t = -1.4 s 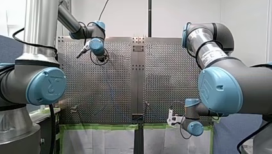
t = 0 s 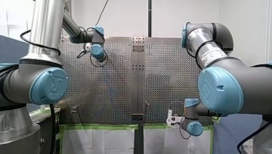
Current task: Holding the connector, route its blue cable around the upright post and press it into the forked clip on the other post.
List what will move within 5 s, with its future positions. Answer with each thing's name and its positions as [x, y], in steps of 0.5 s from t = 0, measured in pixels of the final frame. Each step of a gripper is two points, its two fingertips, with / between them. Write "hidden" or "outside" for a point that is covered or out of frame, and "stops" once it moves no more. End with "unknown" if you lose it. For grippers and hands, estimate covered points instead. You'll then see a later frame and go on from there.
left gripper: [103, 66]/[106, 65] [104, 66]/[106, 65] [104, 67]/[106, 66] [105, 68]/[107, 67] [107, 75]/[110, 74] [108, 80]/[111, 79] [109, 83]/[111, 82] [109, 86]/[111, 85] [109, 90]/[111, 89] [109, 95]/[112, 95] [110, 100]/[112, 99]

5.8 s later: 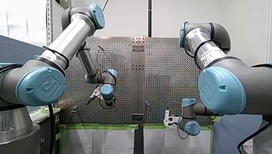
left gripper: [111, 103]/[114, 103] [113, 108]/[116, 107] [116, 111]/[119, 111] [122, 118]/[125, 117] [129, 127]/[131, 126] [132, 128]/[134, 126] [134, 124]/[136, 122] [136, 121]/[137, 119] [137, 117]/[139, 115] [139, 114]/[140, 111] [142, 112]/[143, 110]

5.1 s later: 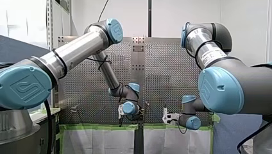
left gripper: [142, 112]/[143, 110] [145, 109]/[146, 107] stops
right gripper: [174, 114]/[174, 117] [174, 114]/[174, 117] [174, 114]/[174, 116] [174, 112]/[174, 115] [173, 111]/[173, 114] [173, 111]/[173, 114] [173, 110]/[173, 113] [173, 108]/[173, 110] [173, 105]/[173, 108] stops

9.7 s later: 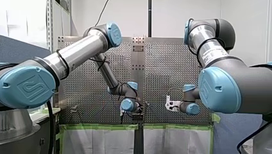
left gripper: [143, 109]/[144, 107] [144, 108]/[144, 106] [145, 108]/[146, 105] [146, 107]/[147, 105] [147, 107]/[147, 105] [147, 107]/[147, 105] [146, 105]/[147, 103] [144, 101]/[146, 99] [140, 100]/[141, 97] [129, 96]/[130, 94] [126, 89]/[128, 87]

